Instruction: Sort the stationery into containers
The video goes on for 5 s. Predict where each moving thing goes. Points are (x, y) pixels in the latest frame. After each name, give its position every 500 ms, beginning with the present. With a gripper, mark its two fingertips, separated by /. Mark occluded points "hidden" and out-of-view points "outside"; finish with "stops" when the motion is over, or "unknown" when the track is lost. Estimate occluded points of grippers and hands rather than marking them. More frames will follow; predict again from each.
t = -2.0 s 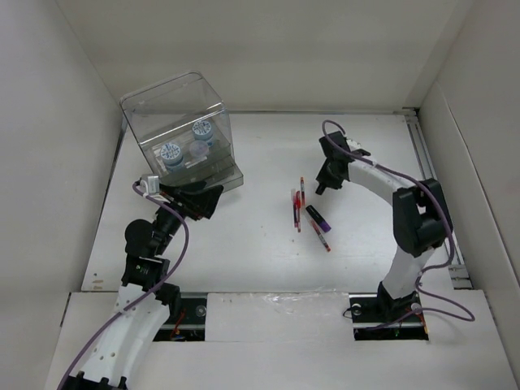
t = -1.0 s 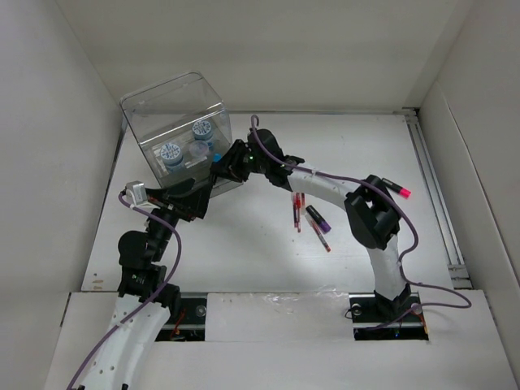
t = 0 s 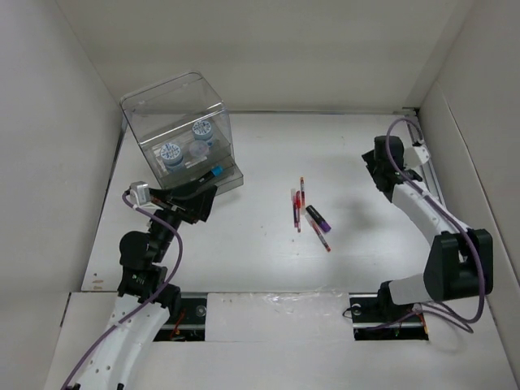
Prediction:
pink-capped black highlighter: hidden (396, 188) (396, 188) (383, 194) (369, 197) (361, 194) (320, 180) (279, 166) (223, 176) (223, 179) (223, 182)
left gripper: (199, 182)/(217, 187) (200, 183)/(218, 188) (200, 183)/(218, 188) (201, 185)/(219, 190) (201, 186)/(219, 191) (200, 186)/(218, 191) (194, 186)/(212, 191) (188, 185)/(206, 192) (181, 188)/(199, 190) stops
right gripper: (363, 156)/(373, 174) (391, 154)/(405, 178) (396, 169)/(408, 186) (378, 187)/(390, 195) (363, 190)/(375, 198) (357, 189)/(368, 196) (316, 175)/(326, 182) (275, 162)/(283, 168) (221, 172)/(227, 179) (244, 174)/(249, 179) (278, 178)/(284, 186)

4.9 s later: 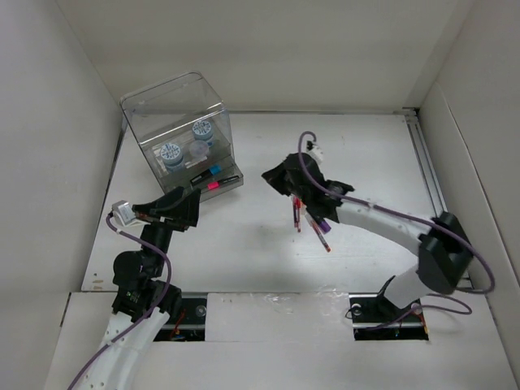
purple-capped black highlighter: (318, 219) (318, 219) (318, 219) hidden hidden (331, 204) (288, 186) (247, 171) (217, 170) (201, 185) (201, 185)
right gripper: (262, 175)/(267, 180) (303, 193)/(314, 205) (305, 208)/(323, 221) (307, 212)/(330, 225) (310, 208)/(335, 219) (323, 200)/(336, 207) (283, 180)/(292, 186) (244, 163)/(250, 169) (218, 161)/(224, 168) (213, 164)/(222, 174) (209, 195)/(213, 198)

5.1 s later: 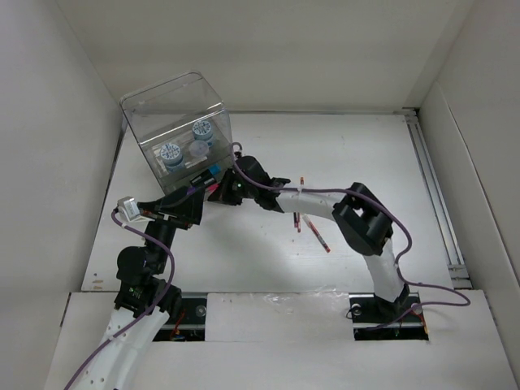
pink-capped black highlighter: (223, 183) (221, 181) (217, 172) (217, 166) stops
clear upper drawer: (201, 176) (200, 173) (196, 165) (193, 160) stops
clear lower drawer: (194, 166) (194, 166) (194, 166) (194, 166) (194, 166) (194, 166) (194, 166) (194, 166) (195, 168) (201, 177) (206, 188)
right gripper: (208, 198)/(212, 201) (210, 193)/(214, 196) (208, 183)/(212, 186) (205, 175)/(210, 179) (203, 172)/(208, 176) (208, 171)/(212, 175) (209, 172)/(213, 176) (211, 174)/(214, 178) (210, 177)/(213, 180) (217, 187)/(220, 190) (222, 199)/(225, 202)

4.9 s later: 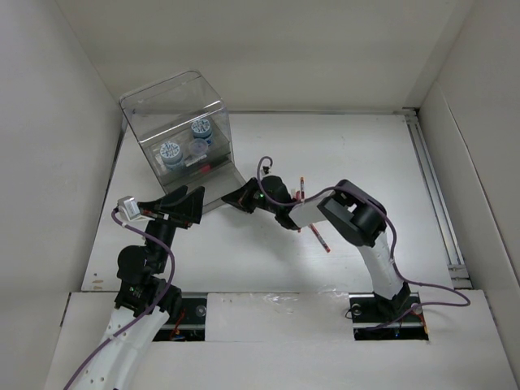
orange-red pen with clear cap: (318, 233) (318, 233) (318, 233) (318, 233) (318, 233) (318, 233) (318, 233) (314, 235) (310, 234) (293, 218) (239, 196)
right gripper: (222, 197)/(225, 201) (222, 204)/(226, 207) (223, 207)/(228, 211) (223, 207)/(235, 215) (226, 212)/(243, 219) (301, 210)/(307, 217) (308, 225)/(324, 238) (307, 227)/(318, 235) (307, 230)/(315, 234) (291, 213)/(298, 217) (237, 191)/(243, 195)

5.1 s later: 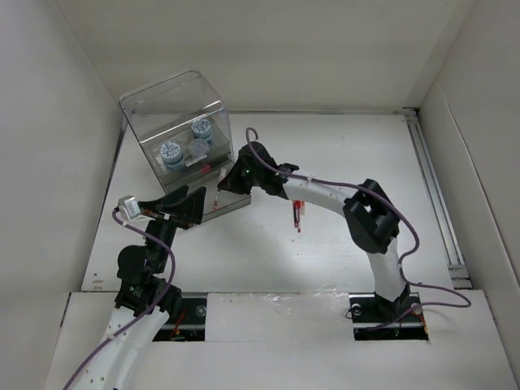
orange-red pen with clear cap: (219, 189) (213, 199) stops
orange and black pen: (302, 196) (302, 196) (302, 196) (303, 194) (304, 193) (295, 190) (232, 179) (227, 195) stops
dark pink pen with clear cap: (294, 208) (294, 208) (294, 208) (294, 208) (289, 206) (269, 200) stops
red gel pen: (298, 211) (298, 211) (298, 211) (298, 211) (292, 210) (267, 204) stops
right gripper: (218, 185)/(223, 189) (220, 184)/(227, 191) (298, 176)/(308, 187) (297, 180)/(308, 189) (299, 181)/(311, 189) (293, 180)/(301, 186) (232, 165)/(237, 169) (230, 177)/(236, 182) (273, 188)/(288, 198) (283, 188)/(300, 199) (281, 188)/(297, 198)

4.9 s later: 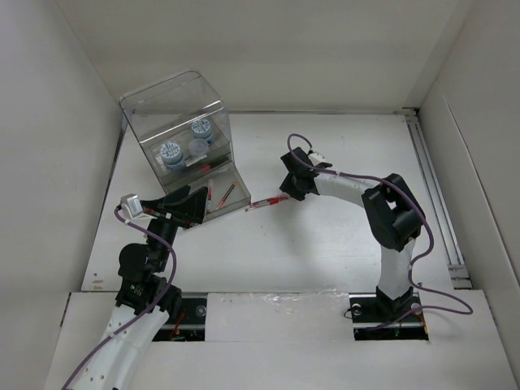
dark pink pen with clear cap: (269, 200) (267, 201) (264, 202) (263, 202) (265, 202) (269, 202) (265, 190) (227, 193) (212, 203) (208, 211) (208, 211)
red gel pen: (267, 204) (268, 206) (268, 206) (268, 206) (269, 207) (278, 211) (290, 214) stops
right gripper: (281, 188)/(297, 199) (282, 184)/(293, 192) (280, 186)/(290, 193) (277, 187)/(287, 195) (276, 187)/(286, 194) (276, 185)/(284, 190) (271, 172)/(277, 176) (230, 170)/(238, 176) (250, 180)/(257, 185) (277, 200)/(301, 211) (285, 209)/(294, 214)

